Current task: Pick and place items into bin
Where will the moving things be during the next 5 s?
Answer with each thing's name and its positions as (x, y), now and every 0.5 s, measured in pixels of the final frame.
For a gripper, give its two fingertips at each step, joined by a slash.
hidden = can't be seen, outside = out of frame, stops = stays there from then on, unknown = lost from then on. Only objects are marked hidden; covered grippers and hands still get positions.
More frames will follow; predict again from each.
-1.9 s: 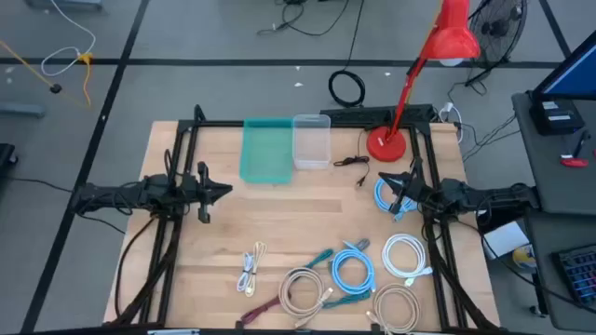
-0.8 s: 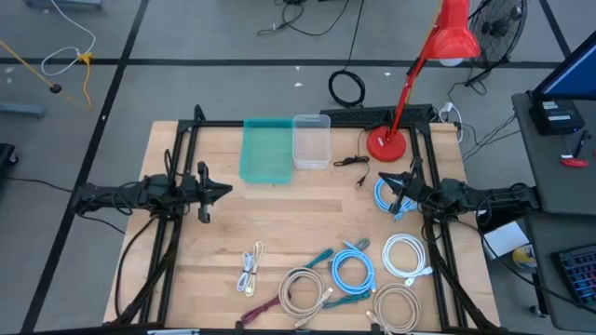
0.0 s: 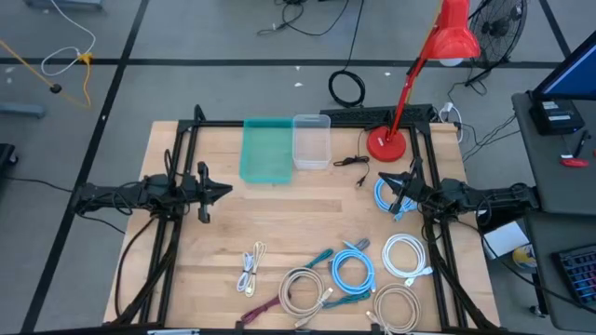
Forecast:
robot's left gripper: (233, 188)/(233, 190) (233, 188)/(233, 190) (233, 188)/(233, 190) (233, 188)/(233, 190) (233, 188)/(233, 190) (233, 188)/(233, 190) (233, 188)/(233, 190) (223, 164)/(225, 166) (215, 197)/(213, 199) (262, 251)/(259, 257) (255, 271)/(257, 278)
robot's right gripper: (377, 177)/(377, 177) (377, 177)/(377, 177) (377, 177)/(377, 177) (377, 177)/(377, 177) (398, 159)/(398, 159) (452, 139)/(452, 139) (391, 168)/(391, 168) (324, 179)/(326, 170) (329, 187)/(331, 176) (330, 190)/(332, 178) (339, 188)/(341, 177)

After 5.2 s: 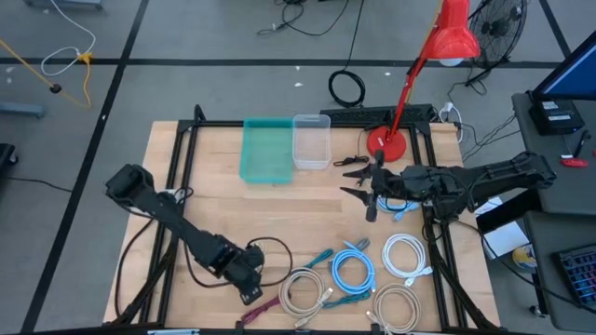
robot's left gripper: (251, 278)/(254, 284) (254, 271)/(257, 277) (279, 292)/(281, 298) (273, 266)/(273, 274) (255, 279)/(258, 285) (244, 283)/(249, 288) (272, 307)/(274, 311) (244, 277)/(249, 281) (236, 288)/(243, 294) (236, 268)/(250, 279) (233, 266)/(246, 275)
robot's right gripper: (340, 186)/(343, 174) (343, 170)/(347, 159) (343, 162)/(347, 152) stops

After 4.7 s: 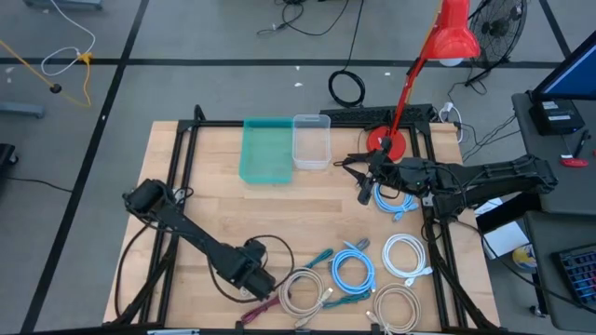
small white cable bundle: (246, 275) hidden hidden (255, 207) (275, 203) (295, 199) (308, 196) (310, 196) (317, 181) (341, 110) (318, 121)
robot's left gripper: (240, 263)/(254, 274) (234, 267)/(247, 276) (237, 267)/(238, 267) (260, 187)/(261, 188) (304, 181)/(305, 182) (311, 195)/(311, 196) (313, 198)/(314, 200) (314, 201)/(314, 204) (297, 190)/(300, 198) (282, 179)/(286, 187) (281, 181)/(284, 188)
robot's right gripper: (343, 164)/(347, 154) (343, 164)/(347, 154) (343, 164)/(347, 154) (331, 178)/(333, 167) (312, 194)/(312, 179) (311, 208)/(310, 187) (311, 209)/(310, 190) (311, 203)/(310, 196) (313, 181)/(313, 181) (337, 111)/(337, 111) (314, 130)/(314, 130)

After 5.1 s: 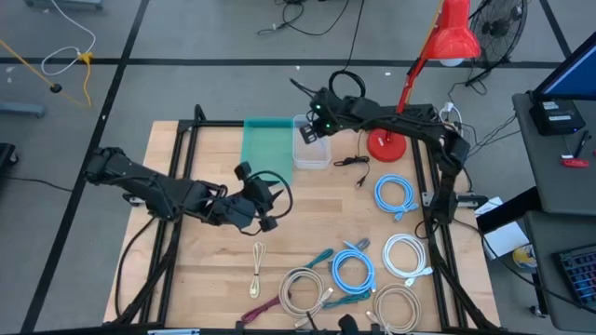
small white cable bundle: (314, 124) (314, 137) (313, 145) (311, 150) stops
robot's right gripper: (315, 127)/(315, 127) (311, 138)/(312, 138) (320, 138)/(320, 138) (311, 136)/(318, 132) (287, 136)/(290, 130) (315, 232)/(312, 221) (345, 244)/(344, 233) (375, 218)/(378, 209) (387, 210)/(392, 199) (389, 211)/(398, 199) (384, 209)/(391, 200)

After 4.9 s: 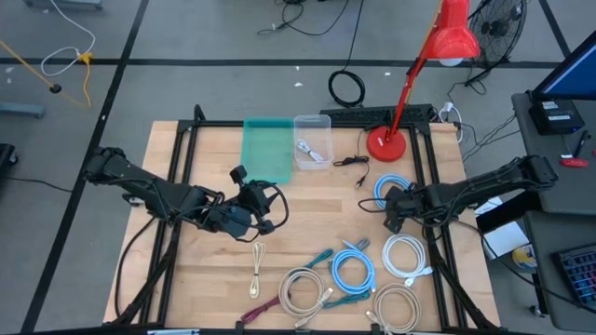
light blue coiled cable: (395, 195) (393, 195) (382, 193) (349, 171) (315, 149) (287, 131) (273, 141) (264, 162) (265, 163) (269, 149) (271, 148)
robot's left gripper: (278, 183)/(281, 191) (278, 183)/(281, 191) (278, 183)/(281, 190) (269, 166)/(274, 172) (241, 156)/(248, 160) (231, 161)/(238, 165) (227, 165)/(233, 169) (228, 171)/(234, 175) stops
robot's right gripper: (387, 210)/(394, 200) (380, 205)/(382, 203) (367, 202)/(368, 201) (348, 186)/(349, 185) (308, 170)/(308, 169) (273, 137)/(274, 136) (260, 153)/(261, 152) (257, 179)/(257, 178) (268, 183)/(268, 182) (262, 170)/(262, 169) (263, 161)/(263, 161)

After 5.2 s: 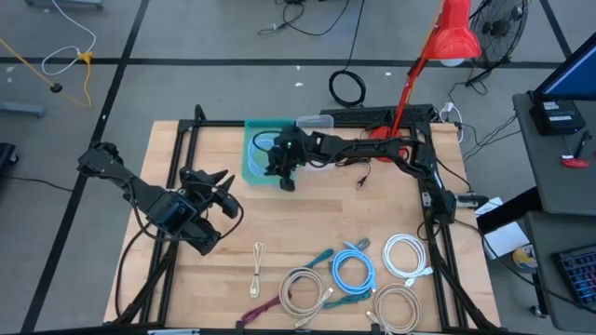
robot's left gripper: (228, 171)/(235, 175) (229, 169)/(236, 173) (230, 169)/(236, 174) (230, 170)/(237, 174) (230, 170)/(237, 174) (230, 170)/(236, 174) (230, 170)/(236, 174) (232, 167)/(238, 171) (232, 161)/(238, 166) stops
robot's right gripper: (265, 171)/(265, 171) (270, 177)/(270, 177) (262, 168)/(262, 168) (265, 171)/(265, 170) (265, 169)/(264, 164) (262, 177)/(260, 165) (326, 246)/(321, 235) (352, 253)/(351, 241) (360, 260)/(361, 248) (361, 263)/(364, 252) (360, 264)/(362, 253)

